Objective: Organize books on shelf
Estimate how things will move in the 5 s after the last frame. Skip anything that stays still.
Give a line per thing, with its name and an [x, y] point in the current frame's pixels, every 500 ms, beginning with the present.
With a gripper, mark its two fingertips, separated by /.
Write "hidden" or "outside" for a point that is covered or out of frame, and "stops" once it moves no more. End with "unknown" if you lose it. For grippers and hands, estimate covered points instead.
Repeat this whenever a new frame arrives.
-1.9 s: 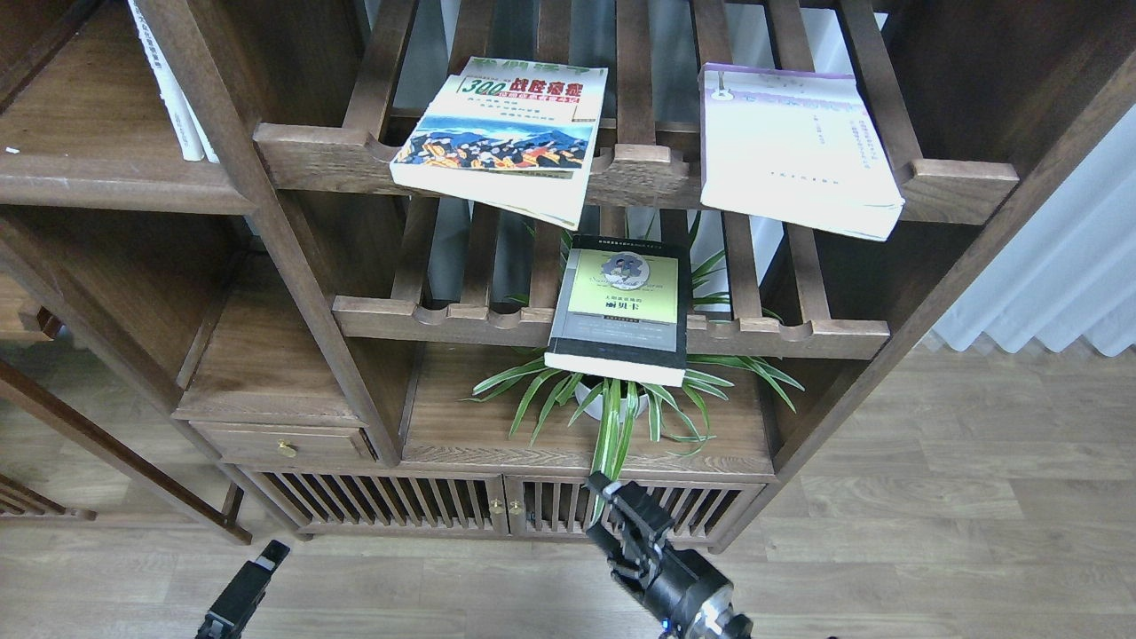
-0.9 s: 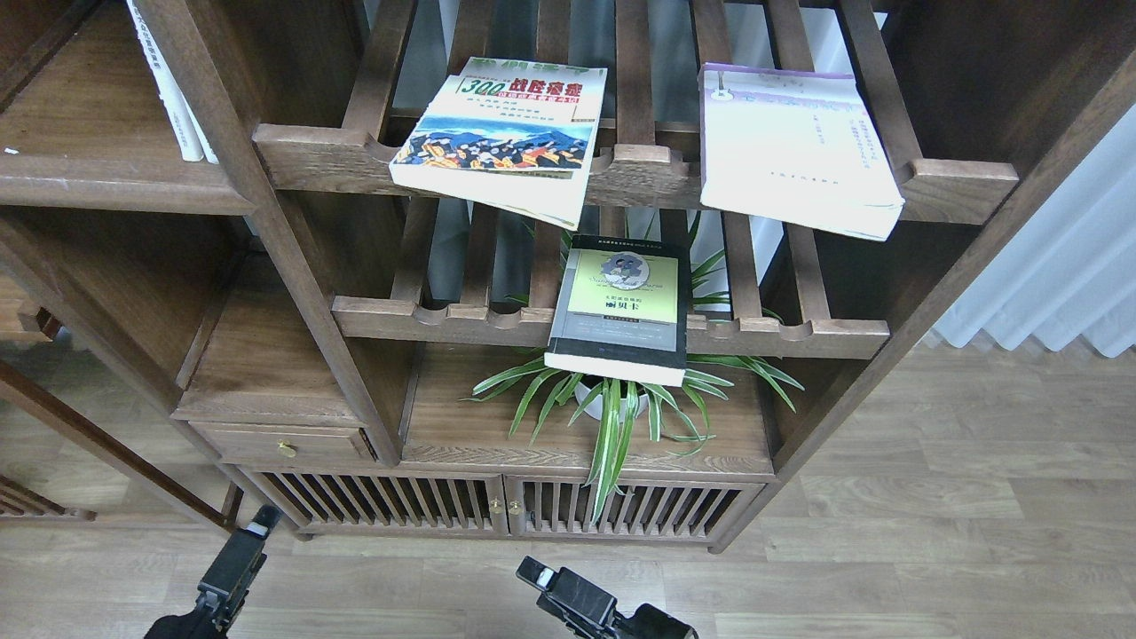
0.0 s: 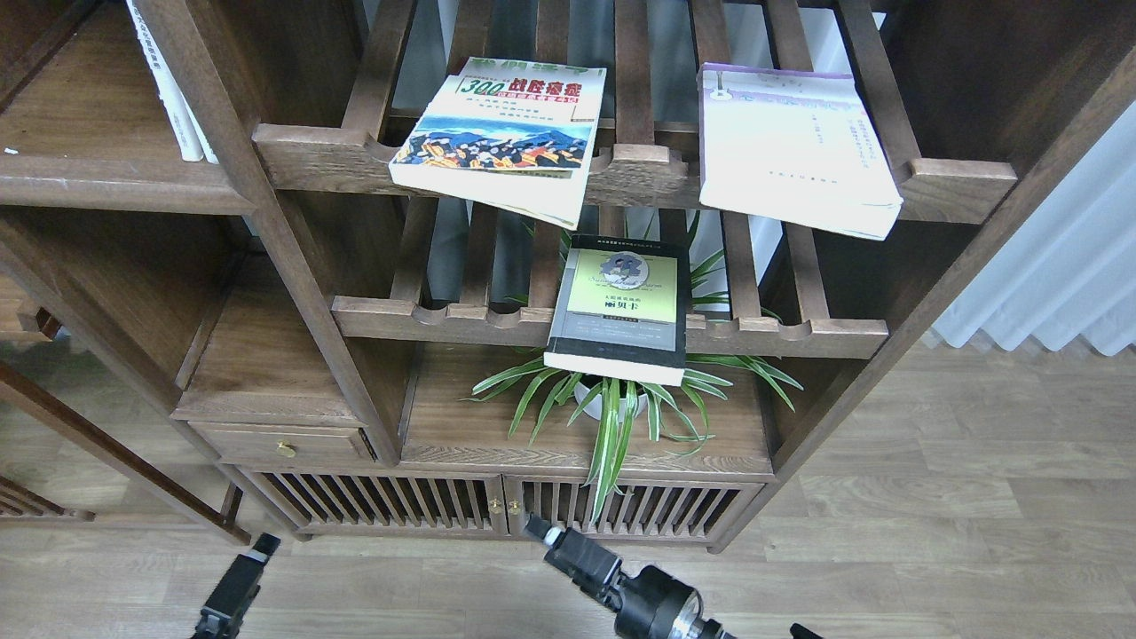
black and green book: [621, 305] [621, 305] [621, 305] [621, 305] [649, 291] [632, 343] [615, 405] [580, 486] [541, 558] [515, 581] [491, 601]
robot's left gripper: [212, 543]/[286, 577] [146, 568]/[222, 598] [124, 567]/[203, 593] [113, 558]/[192, 584] [112, 556]/[191, 582] [89, 542]/[175, 558] [107, 500]/[188, 525] [159, 562]/[233, 592] [262, 564]/[323, 610] [349, 581]/outside [426, 586]/[469, 633]
robot's right gripper: [576, 481]/[529, 543] [580, 402]/[523, 458] [622, 328]/[560, 371] [607, 336]/[587, 348] [634, 326]/[630, 328] [610, 389]/[607, 391] [591, 484]/[587, 486] [562, 554]/[558, 557] [522, 629]/[517, 637] outside outside

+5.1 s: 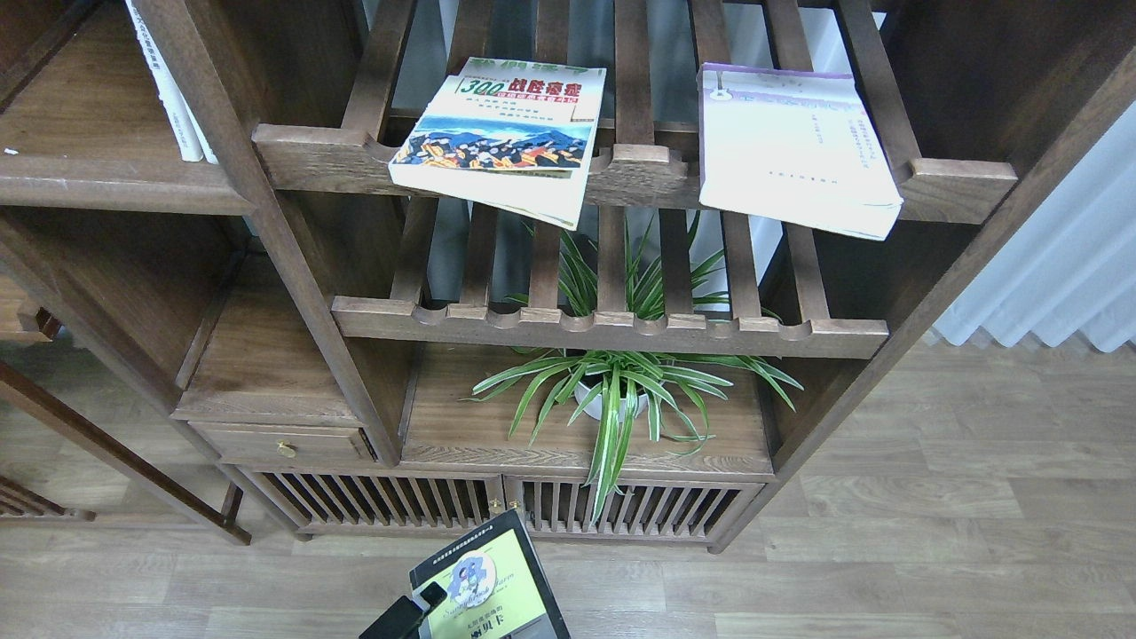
black and green book: [488, 603] [490, 598] [495, 612] [441, 588] [247, 473] [67, 325] [43, 216] [18, 108] [14, 44] [28, 13] [53, 4]
robot's left gripper: [436, 585]/[470, 622] [452, 599]/[458, 605] [453, 616]/[457, 621] [384, 576]/[389, 580] [189, 454]/[196, 457] outside outside outside outside outside outside
robot's right gripper: outside outside outside [546, 629]/outside [555, 614]/outside [563, 627]/outside [566, 634]/outside stops

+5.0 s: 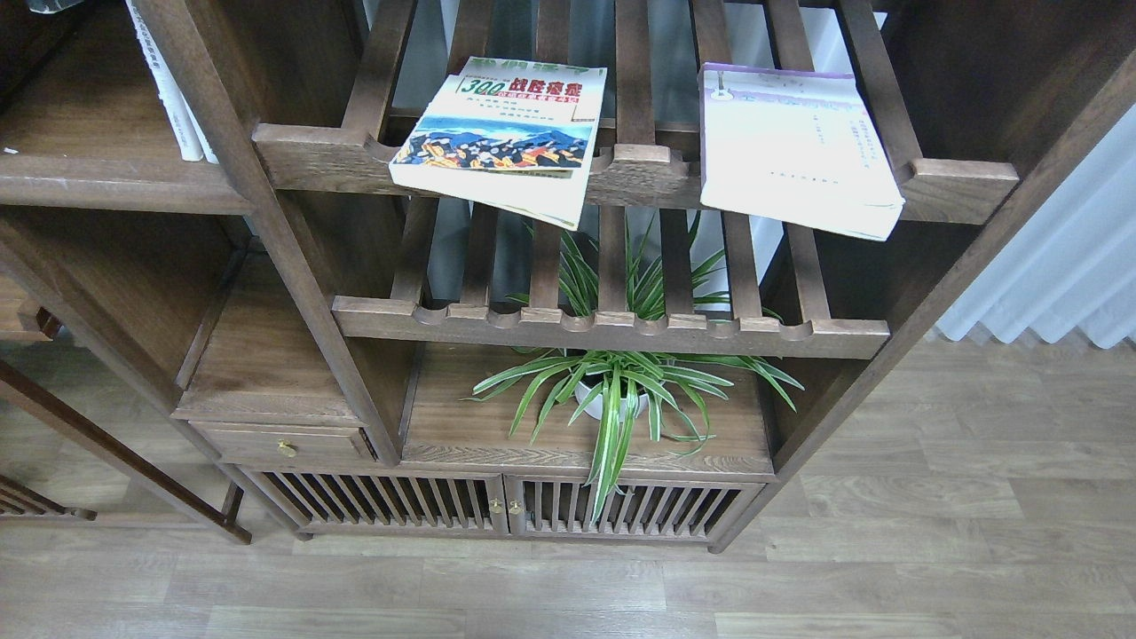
black and green book: [51, 4] [90, 14] [82, 7] [89, 32] [95, 57] [89, 60] [98, 60] [104, 60] [109, 61] [121, 62] [121, 62]
robot's right gripper: [567, 636]/outside [567, 636]/outside [565, 631]/outside [566, 630]/outside [566, 629]/outside [567, 627]/outside [567, 626]/outside [567, 627]/outside [567, 627]/outside [566, 627]/outside [563, 599]/outside

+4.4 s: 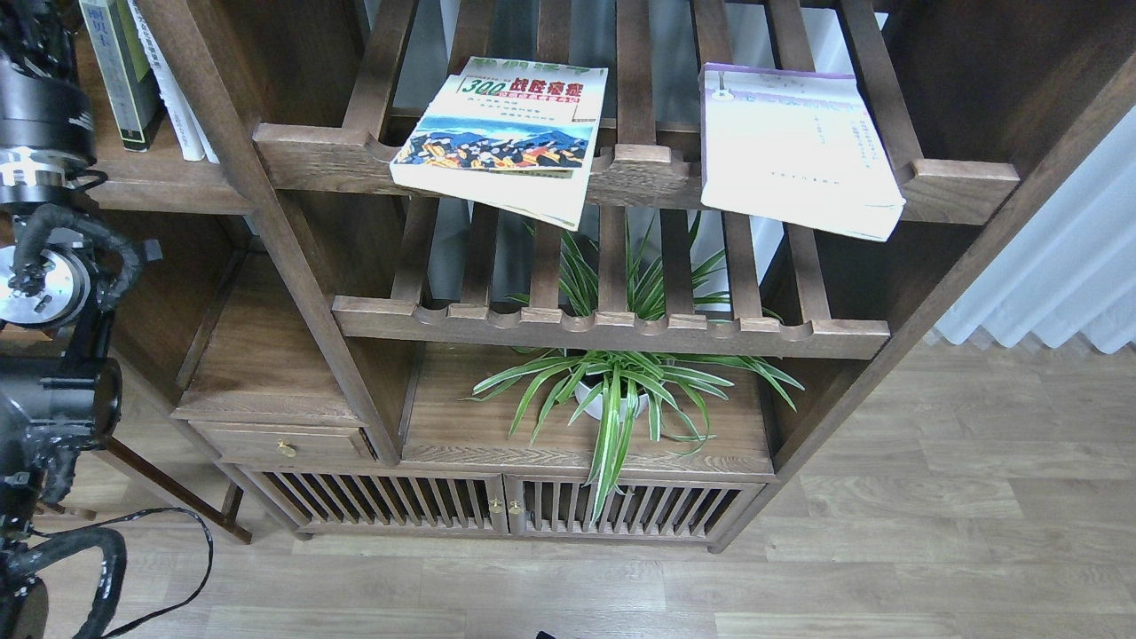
robot's left gripper: outside outside outside/[49, 112] [14, 219]/[133, 246] [123, 305]/[213, 343] [108, 323]/[201, 359] [100, 324]/[194, 359] [106, 324]/[199, 360] [109, 325]/[202, 361] [108, 324]/[201, 361] [97, 321]/[192, 357]
robot's right gripper: [566, 627]/outside [564, 611]/outside [591, 516]/[533, 573] [606, 459]/[541, 509] [635, 367]/[563, 412] [690, 219]/[600, 271] [788, 159]/[685, 201] [839, 161]/[736, 199] [838, 156]/[749, 187] [829, 152]/[749, 180] [826, 154]/[792, 165]

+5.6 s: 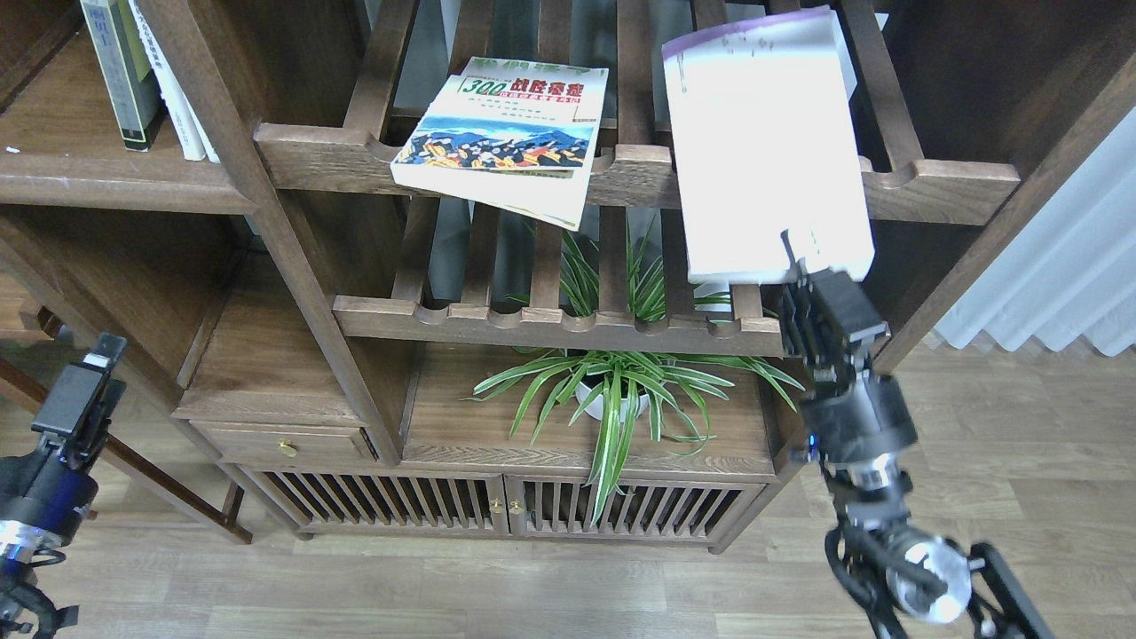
pale lavender book: [767, 153] [717, 268] [660, 371] [607, 468] [547, 517] [507, 519] [468, 522] [386, 486] [128, 281] [12, 100] [11, 22]
robot's left gripper: [85, 336]/[182, 369] [147, 363]/[234, 398] [262, 435]/[333, 476] [346, 467]/[409, 516] [447, 503]/[500, 556] [499, 505]/[504, 509] [477, 523]/[481, 527] [285, 409]/[293, 413] outside outside outside
robot's right gripper: [780, 246]/[774, 248] [702, 400]/[697, 402] [662, 453]/[653, 458] [625, 512]/[620, 515] [535, 590]/[531, 595] [531, 598]/[526, 604] [566, 566]/[510, 632] [584, 529]/[522, 598] [581, 544]/[521, 614] stops

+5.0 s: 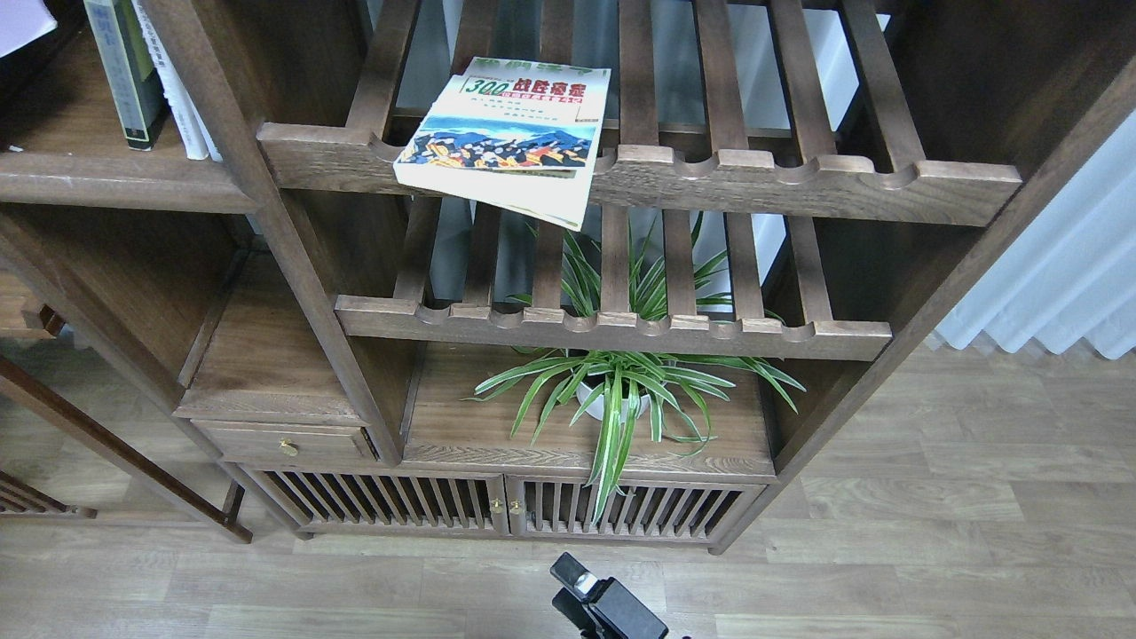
pale lavender book: [11, 18] [27, 14] [65, 9] [76, 46] stops
robot's left gripper: outside outside outside outside outside outside/[56, 184] [13, 250]/[105, 298] [8, 267]/[101, 314] outside/[94, 316] outside/[82, 312] outside/[75, 312]
robot's right gripper: [583, 544]/[523, 613] [582, 545]/[522, 614] [582, 543]/[522, 613] [585, 533]/[523, 600] [611, 474]/[542, 528] [600, 424]/[529, 480] [571, 352]/[497, 421] [551, 248]/[477, 318] [510, 194]/[439, 273] [513, 143]/[440, 224] [530, 107]/[458, 186]

